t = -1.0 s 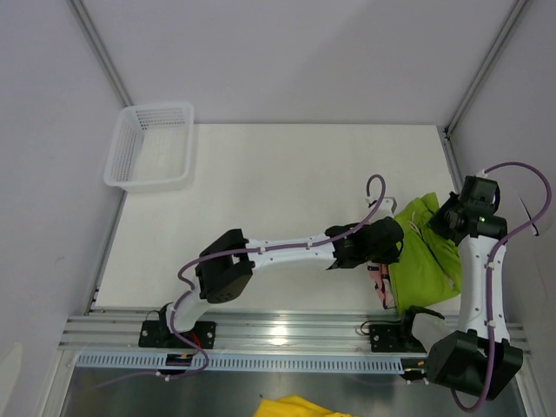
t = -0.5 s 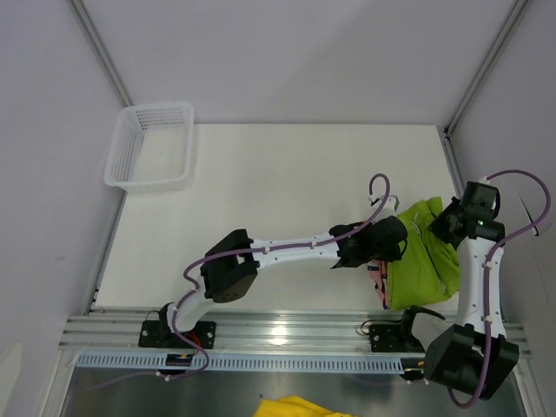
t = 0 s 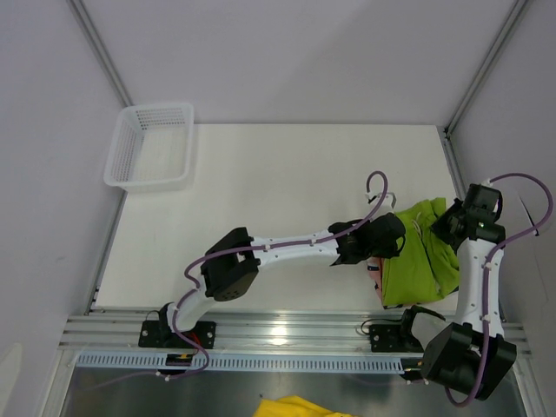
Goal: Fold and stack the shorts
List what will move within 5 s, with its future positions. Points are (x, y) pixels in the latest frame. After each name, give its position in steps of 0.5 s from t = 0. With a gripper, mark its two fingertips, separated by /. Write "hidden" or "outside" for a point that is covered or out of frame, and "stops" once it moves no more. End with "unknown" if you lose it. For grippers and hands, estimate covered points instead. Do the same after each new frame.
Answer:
robot's left gripper: (395, 247)/(395, 247) (389, 253)/(392, 253) (354, 257)/(380, 259) (361, 239)/(383, 241) (386, 247)/(390, 248) (377, 257)/(377, 257) (369, 239)/(391, 243) (270, 214)/(293, 212) (206, 238)/(231, 234) (204, 243)/(232, 242) (205, 246)/(232, 243)
robot's right gripper: (434, 229)/(434, 229) (432, 230)/(433, 231) (437, 214)/(451, 229) (434, 211)/(434, 211) (425, 235)/(425, 235) (423, 235)/(423, 235) (432, 201)/(443, 220) (381, 189)/(405, 198) (325, 232)/(351, 224) (311, 248)/(337, 239) (312, 252)/(337, 241)

